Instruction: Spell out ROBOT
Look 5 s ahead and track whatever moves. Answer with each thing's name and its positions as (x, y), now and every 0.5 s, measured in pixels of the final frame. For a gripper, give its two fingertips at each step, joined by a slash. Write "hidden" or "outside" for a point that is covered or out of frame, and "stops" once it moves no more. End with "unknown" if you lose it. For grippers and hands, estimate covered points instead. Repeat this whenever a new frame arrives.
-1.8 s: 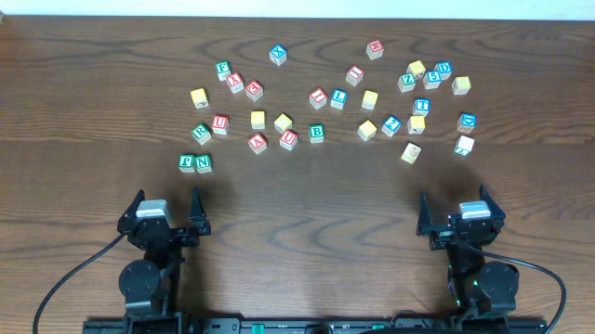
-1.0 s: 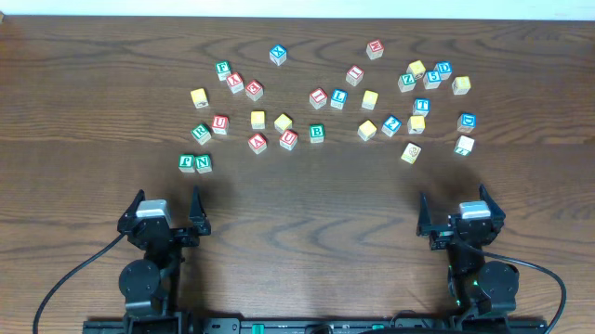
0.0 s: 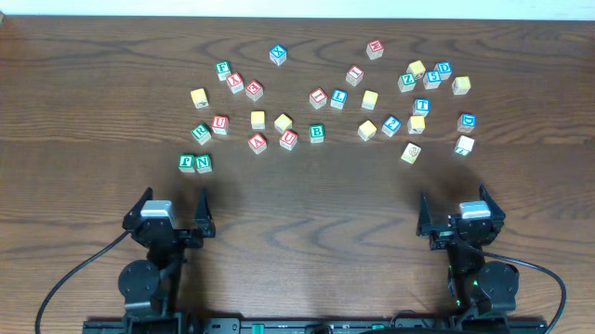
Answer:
robot's left gripper: (152, 189)/(201, 189) (124, 144)/(183, 143) (144, 121)/(196, 112) (158, 139)/(198, 115) (149, 135)/(188, 111) (166, 141)/(205, 121) (173, 143)/(204, 127) (179, 136)/(200, 125) (183, 142)/(203, 131) (192, 135)/(213, 124) (190, 139)/(210, 128)

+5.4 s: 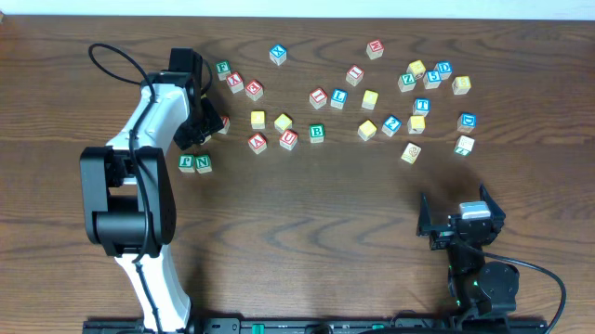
robot's left gripper: (191, 140)/(211, 129) (190, 137)/(210, 127) (189, 137)/(209, 127) (190, 139)/(210, 129) (192, 143)/(211, 133) (193, 141)/(210, 132) (196, 139)/(205, 134) (185, 121)/(196, 117) (199, 140)/(211, 137) (258, 178)/(270, 180) (253, 190)/(264, 189)

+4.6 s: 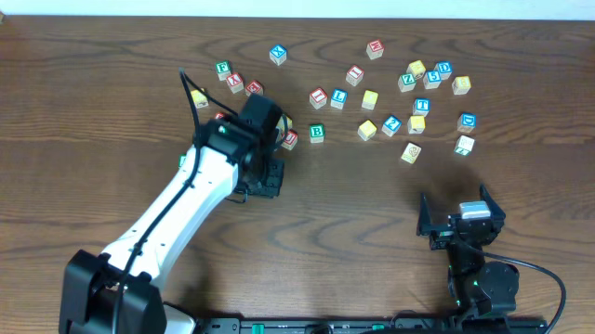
robot's left gripper: (260, 185)/(271, 187) (252, 190)/(263, 189) (249, 198)/(260, 197) (251, 193)/(262, 193) (255, 192)/(265, 193) (261, 184)/(271, 184) (261, 183)/(271, 184) (261, 187)/(272, 188) (261, 187)/(273, 188) (256, 187)/(278, 189) (254, 134)/(289, 139)

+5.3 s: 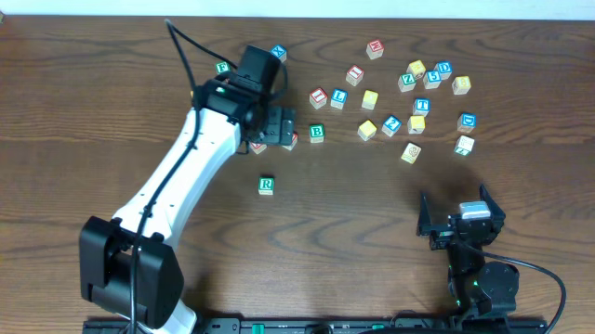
robot's left gripper: (236, 125)/(282, 130) (231, 108)/(275, 110) (234, 113)/(275, 115) (235, 113)/(276, 116) (235, 114)/(276, 116) (236, 117)/(276, 120) (239, 117)/(278, 119) (239, 117)/(278, 119) (243, 118)/(273, 120) (240, 120)/(275, 122) (237, 104)/(275, 107)

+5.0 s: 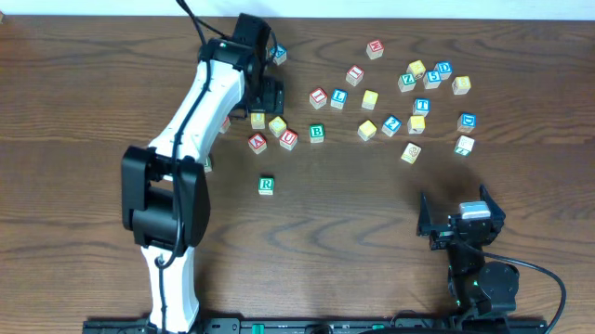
robot's left gripper: (237, 103)/(275, 105) (242, 100)/(269, 102) (242, 102)/(267, 104) (243, 101)/(267, 103) (243, 107)/(267, 108) (244, 117)/(267, 119) (244, 118)/(267, 120) (246, 121)/(265, 122) (250, 121)/(261, 122) (250, 122)/(260, 123) (248, 99)/(259, 99)

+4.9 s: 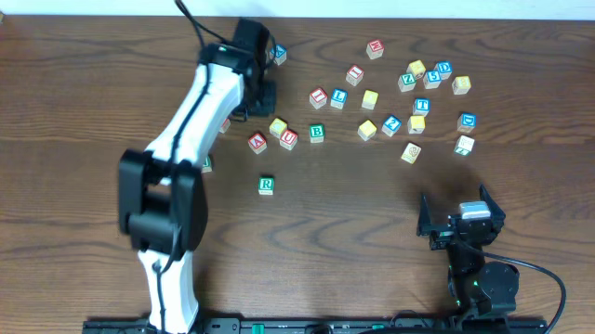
robot's left gripper: (251, 106)/(262, 107) (250, 121)/(262, 123) (276, 164)/(287, 166) (267, 185)/(278, 185) (270, 182)/(281, 182) (279, 183)/(290, 184) (278, 190)/(289, 190) stops

